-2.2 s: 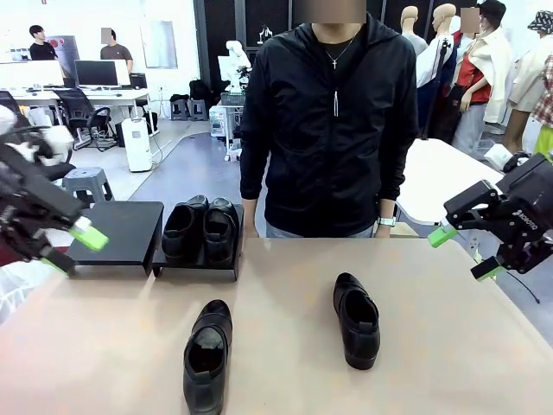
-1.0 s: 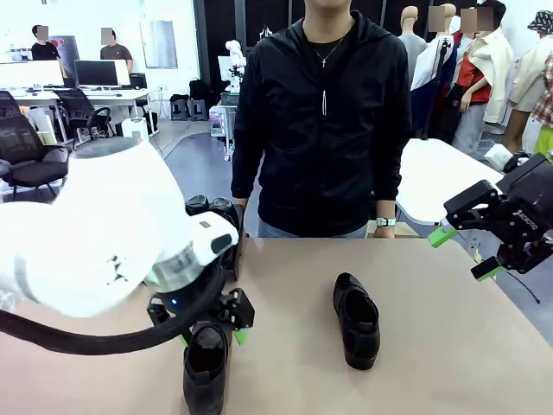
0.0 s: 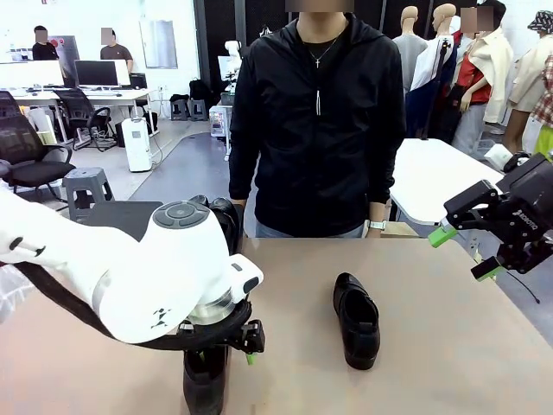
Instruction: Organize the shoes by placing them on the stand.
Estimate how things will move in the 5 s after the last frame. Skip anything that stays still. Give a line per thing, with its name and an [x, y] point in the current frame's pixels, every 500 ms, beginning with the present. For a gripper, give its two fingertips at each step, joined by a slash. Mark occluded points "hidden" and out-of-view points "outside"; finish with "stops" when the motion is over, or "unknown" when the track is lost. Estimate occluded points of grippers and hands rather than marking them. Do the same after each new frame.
black leather shoe: [207, 358] [198, 339] [188, 321] [179, 303] [158, 289] [134, 256] [84, 220] [88, 221] [91, 201] [94, 207] [95, 214]
robot's left gripper: [251, 358]/[210, 357] [238, 357]/[220, 356] [224, 356]/[222, 356] [200, 303]/[198, 303] [186, 300]/[184, 300] [141, 239]/[138, 239] [98, 214]/[96, 214] [100, 216]/[99, 216] [101, 196]/[99, 196] [105, 204]/[103, 204] [105, 217]/[103, 217]

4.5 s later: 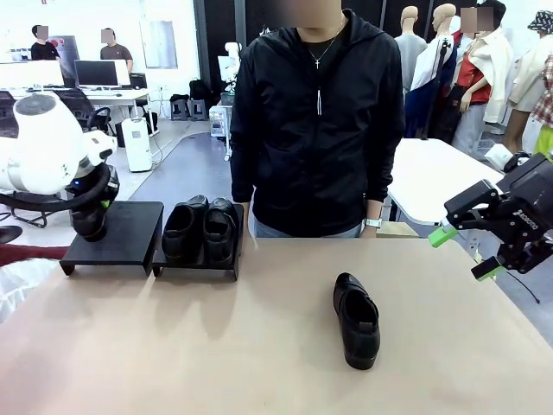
black leather shoe: [94, 207] [95, 214] [96, 220] stops
robot's left gripper: [105, 204]/[103, 204] [105, 217]/[103, 217] [108, 211]/[96, 210] [112, 198]/[84, 196] [81, 220]/[69, 222] [58, 239]/[49, 244] [60, 232]/[51, 238] stops
robot's right gripper: [474, 275]/[433, 243] [474, 275]/[433, 243] [474, 275]/[433, 243] [473, 275]/[433, 243] [473, 275]/[433, 243] [473, 275]/[433, 243] [473, 275]/[433, 243] [452, 275]/[408, 248] [368, 296]/[321, 281] [367, 301]/[320, 288] [369, 333]/[326, 326]

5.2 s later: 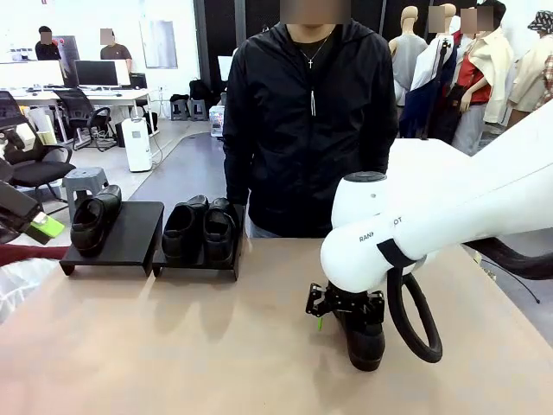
black leather shoe: [359, 322] [358, 322] [358, 322] [353, 323] [361, 311] [390, 313] [396, 316] [308, 322] [237, 329] [233, 340] [232, 346]
robot's right gripper: [362, 334]/[320, 327] [355, 329]/[314, 323] [347, 329]/[322, 326] [337, 328]/[334, 327] [349, 314]/[347, 314] [394, 312]/[392, 312] [383, 315]/[381, 314] [235, 335]/[233, 335] [221, 331]/[219, 330] [218, 344]/[216, 343] [224, 342]/[203, 339]

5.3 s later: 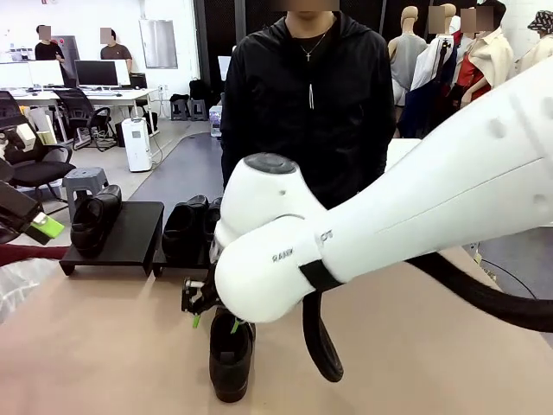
robot's left gripper: [59, 234]/[51, 239] [59, 234]/[51, 239] [59, 234]/[51, 239] [59, 234]/[51, 239] [59, 234]/[51, 239] [79, 250]/[57, 247] [170, 357]/[126, 329] [176, 351]/[123, 335] [254, 328]/[201, 346] [231, 318]/[181, 328] [231, 323]/[183, 332]
robot's right gripper: [232, 327]/[197, 320] [345, 276]/[303, 251] [479, 275]/[456, 229] [483, 279]/[459, 232] stops

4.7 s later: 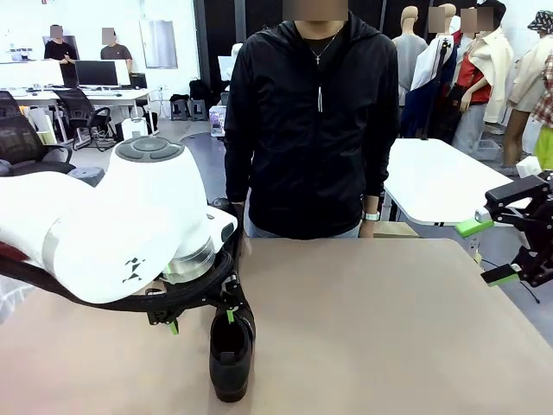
black leather shoe: [232, 346] [232, 346] [234, 346] [235, 345] [236, 345] [222, 330] [209, 315] [193, 297] [167, 266] [142, 236] [122, 210]
robot's left gripper: [230, 318]/[180, 327] [231, 340]/[184, 347] [228, 346]/[188, 353] [218, 347]/[200, 350] [220, 343]/[218, 344] [228, 318]/[226, 318] [157, 277]/[155, 276] [172, 295]/[170, 294] [128, 255]/[126, 255] [101, 208]/[100, 209] [102, 213]/[100, 213]

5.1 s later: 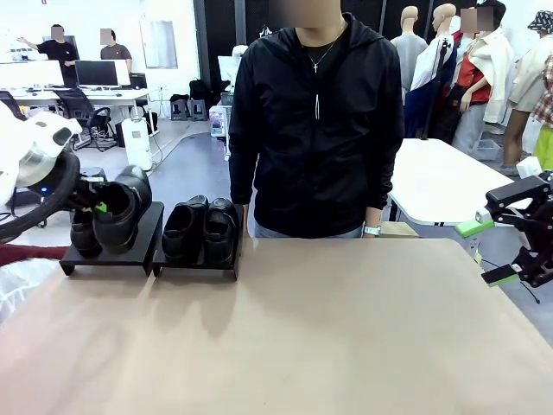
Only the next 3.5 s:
black leather shoe: [122, 209] [137, 192] [135, 209] [126, 220] [126, 224] stops
robot's left gripper: [103, 210]/[101, 210] [120, 198]/[119, 198] [120, 213]/[119, 213] [115, 209]/[107, 209] [127, 201]/[103, 202] [127, 197]/[91, 200] [74, 235]/[54, 239] [52, 252]/[34, 262]

